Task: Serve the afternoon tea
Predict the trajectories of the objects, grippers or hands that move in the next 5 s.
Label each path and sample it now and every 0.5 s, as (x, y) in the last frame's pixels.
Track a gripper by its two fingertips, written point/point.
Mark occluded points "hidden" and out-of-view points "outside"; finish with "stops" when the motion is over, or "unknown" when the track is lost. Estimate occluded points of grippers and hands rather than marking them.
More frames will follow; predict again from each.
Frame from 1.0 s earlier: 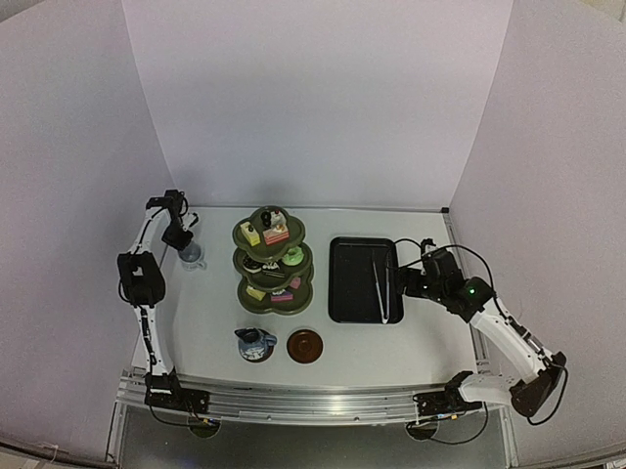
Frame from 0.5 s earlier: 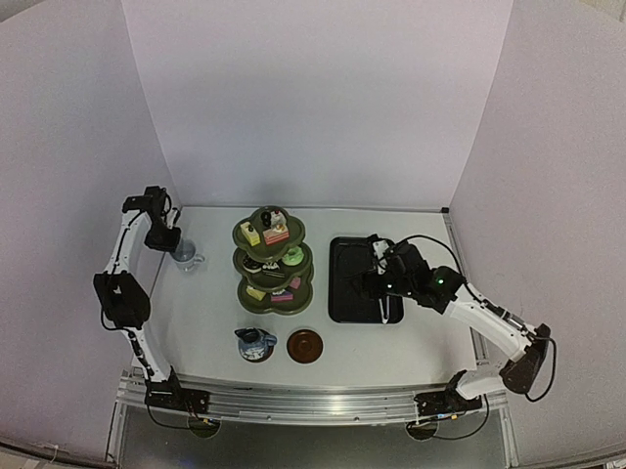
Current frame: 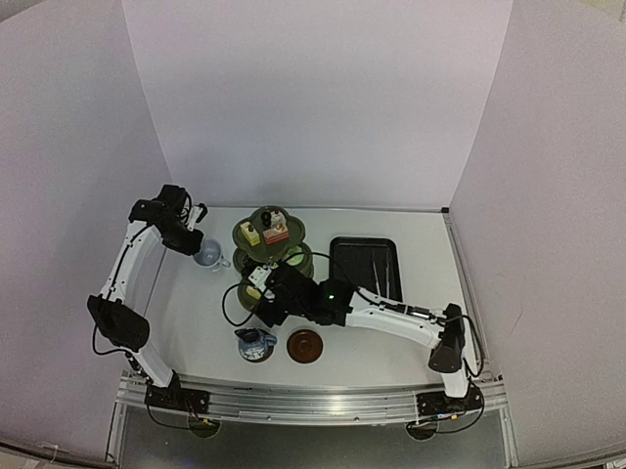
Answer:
light blue mug: (209, 254) (209, 261) (216, 273) (218, 279) (219, 281) (222, 284) (239, 296) (267, 312) (294, 328) (302, 335) (302, 335)
left gripper: (202, 250)/(197, 254) (203, 258)/(199, 262) (211, 270)/(206, 274) (215, 277)/(211, 280) (219, 279)/(214, 283) (215, 264)/(205, 274) (201, 246)/(194, 256) (199, 259)/(194, 268) (197, 272)/(194, 280) stops
right gripper: (250, 309)/(257, 301) (226, 301)/(235, 293) (221, 296)/(232, 288) (222, 296)/(232, 288) (225, 294)/(234, 286) (231, 296)/(236, 292) (250, 308)/(254, 304) (279, 321)/(281, 317) (307, 335)/(309, 331) (316, 340)/(317, 336) (316, 341)/(317, 337)

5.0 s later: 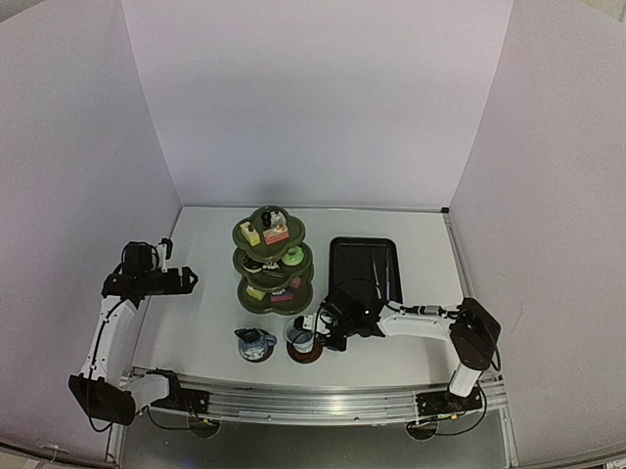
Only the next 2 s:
right gripper: (316, 341)/(317, 337) (317, 343)/(318, 339) (318, 344)/(319, 340) (320, 347)/(322, 337) (347, 301)/(349, 292)

